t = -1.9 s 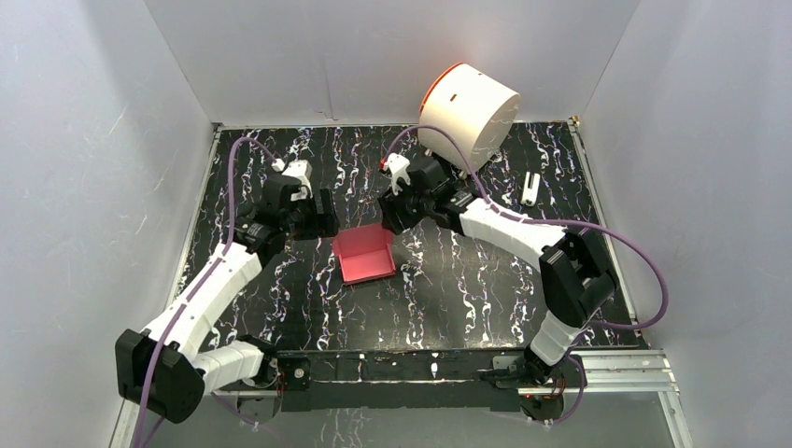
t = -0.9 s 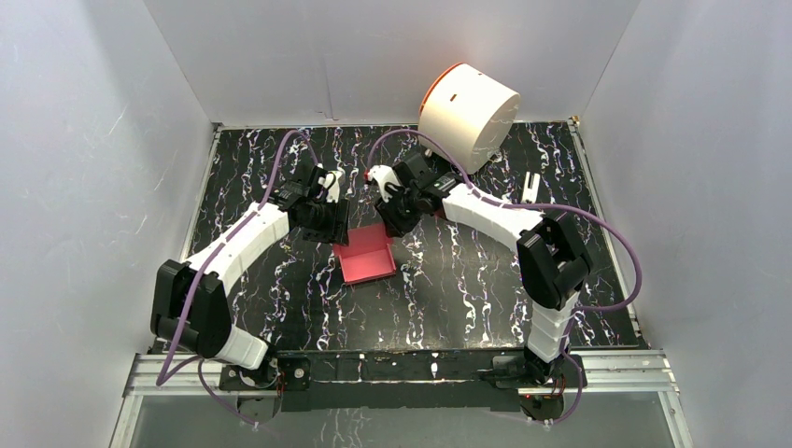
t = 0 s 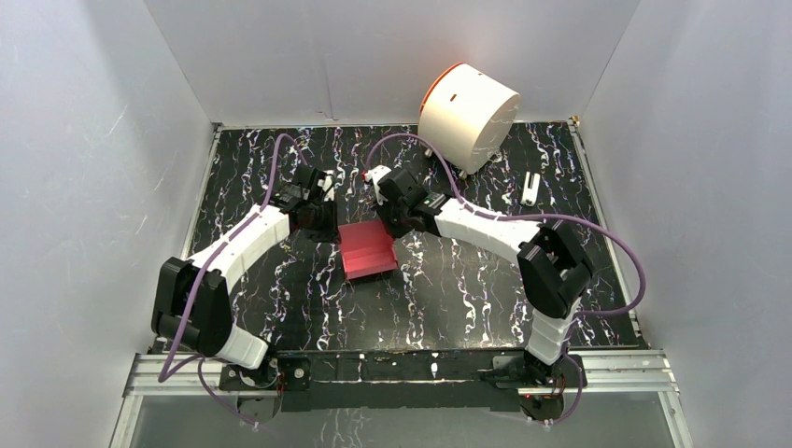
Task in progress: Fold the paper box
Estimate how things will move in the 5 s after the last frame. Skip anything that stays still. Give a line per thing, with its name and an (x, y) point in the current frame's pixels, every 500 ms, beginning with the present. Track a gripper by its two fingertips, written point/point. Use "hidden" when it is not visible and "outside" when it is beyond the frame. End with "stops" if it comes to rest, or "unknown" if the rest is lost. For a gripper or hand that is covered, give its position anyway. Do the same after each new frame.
robot's left gripper: (339, 241)/(341, 240) (345, 232)/(347, 232) (345, 234)/(347, 234) (345, 246)/(346, 245) (345, 258)/(347, 258) (341, 274)/(343, 274) (334, 270)/(343, 267) (324, 235)/(340, 231) (337, 231)/(347, 230) (342, 236)/(346, 236) (339, 230)/(349, 230)
robot's right gripper: (388, 231)/(388, 231) (392, 226)/(392, 226) (390, 231)/(390, 231) (389, 241)/(389, 241) (391, 253)/(391, 253) (383, 268)/(401, 264) (382, 245)/(412, 233) (388, 214)/(407, 194) (391, 223)/(398, 212) stops

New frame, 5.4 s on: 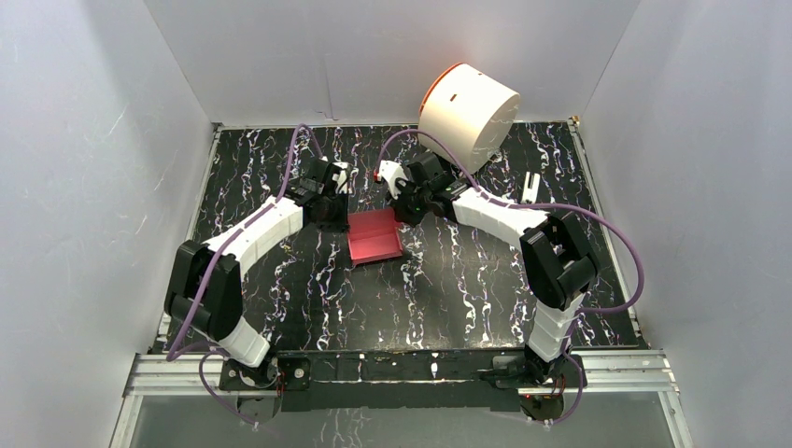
robot's left gripper: (346, 231)/(348, 231) (347, 228)/(349, 228) (349, 232)/(351, 231) (352, 237)/(354, 236) (354, 243)/(355, 243) (353, 255)/(354, 255) (349, 258)/(351, 258) (347, 259)/(349, 259) (346, 260)/(348, 260) (341, 266)/(349, 265) (327, 256)/(350, 251)
robot's right gripper: (396, 219)/(396, 219) (395, 218)/(395, 218) (395, 228)/(395, 228) (396, 228)/(396, 228) (397, 233)/(397, 233) (398, 243)/(398, 243) (396, 252)/(401, 250) (389, 245)/(411, 238) (374, 228)/(394, 220) (374, 245)/(392, 237) (375, 249)/(392, 240)

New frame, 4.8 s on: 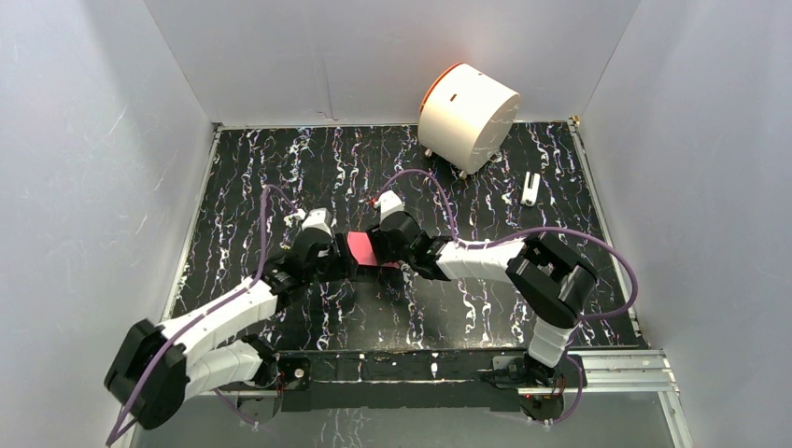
red paper box: (372, 250) (371, 251) (371, 252) (371, 252) (370, 254) (367, 261) (370, 268) (370, 271) (370, 269) (371, 267) (375, 264)
robot's left gripper: (336, 265)/(355, 262) (324, 252)/(344, 245) (341, 255)/(348, 253) (345, 254)/(350, 252) (346, 254)/(350, 252) (338, 269)/(345, 266) (324, 260)/(341, 252) (339, 265)/(352, 260) (347, 263)/(353, 261) stops
robot's right gripper: (375, 248)/(393, 239) (375, 249)/(392, 240) (377, 251)/(393, 242) (387, 254)/(402, 246) (389, 257)/(400, 251) (386, 267)/(400, 260) (387, 277)/(403, 252) (384, 282)/(395, 256) (381, 281)/(391, 254) (380, 290)/(387, 260) (373, 281)/(377, 260)

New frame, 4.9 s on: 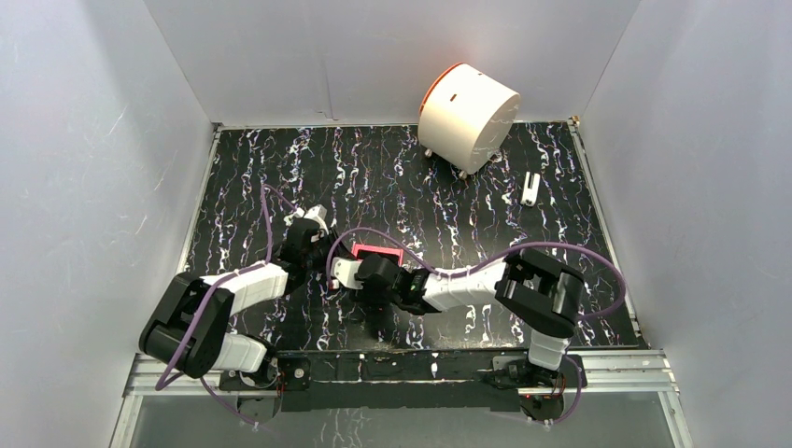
robot's left gripper: (350, 261)/(355, 259) (347, 264)/(354, 261) (321, 228)/(337, 222) (306, 232)/(328, 229) (331, 250)/(349, 251) (344, 252)/(353, 252) (353, 250)/(355, 251) (354, 251)/(355, 251) stops
robot's right gripper: (373, 283)/(378, 257) (374, 269)/(374, 269) (379, 270)/(379, 270) (383, 251)/(383, 251) (378, 257)/(378, 257) (378, 257)/(378, 257) (378, 257)/(378, 257) (378, 255)/(378, 255) (381, 254)/(386, 244) (373, 245)/(384, 226) (399, 270)/(411, 244)

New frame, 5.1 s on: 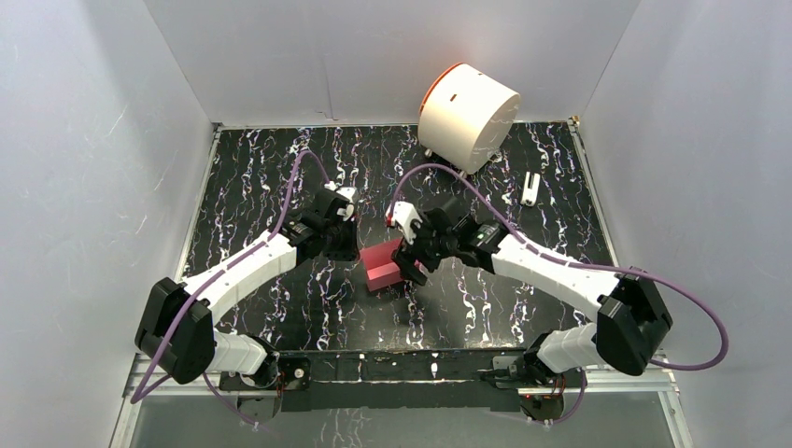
red paper box: (387, 265) (389, 266) (392, 266) (391, 266) (389, 264) (384, 260) (380, 257) stops
robot's right gripper: (400, 276)/(413, 249) (396, 271)/(410, 245) (393, 265)/(408, 239) (399, 270)/(414, 241) (404, 272)/(415, 251) (396, 263)/(407, 247) (390, 261)/(403, 246) (389, 260)/(402, 246) stops

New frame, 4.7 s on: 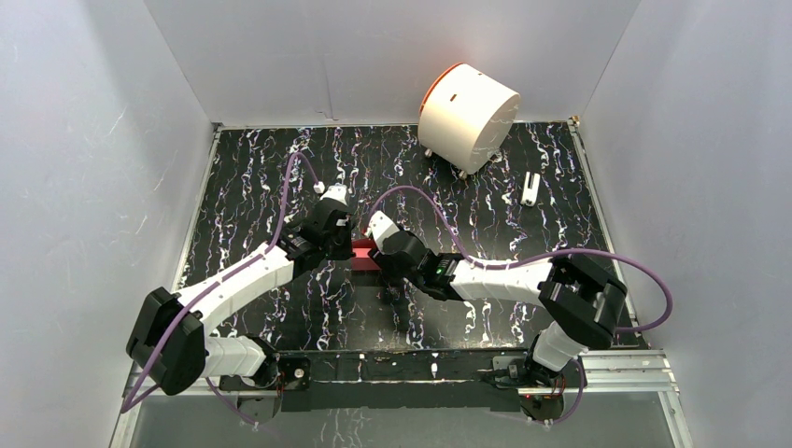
robot's right gripper: (385, 259)/(398, 246) (383, 259)/(395, 246) (381, 260)/(395, 245) (374, 247)/(392, 230) (394, 242)/(406, 233) (401, 246)/(405, 243) (399, 244)/(400, 244) stops

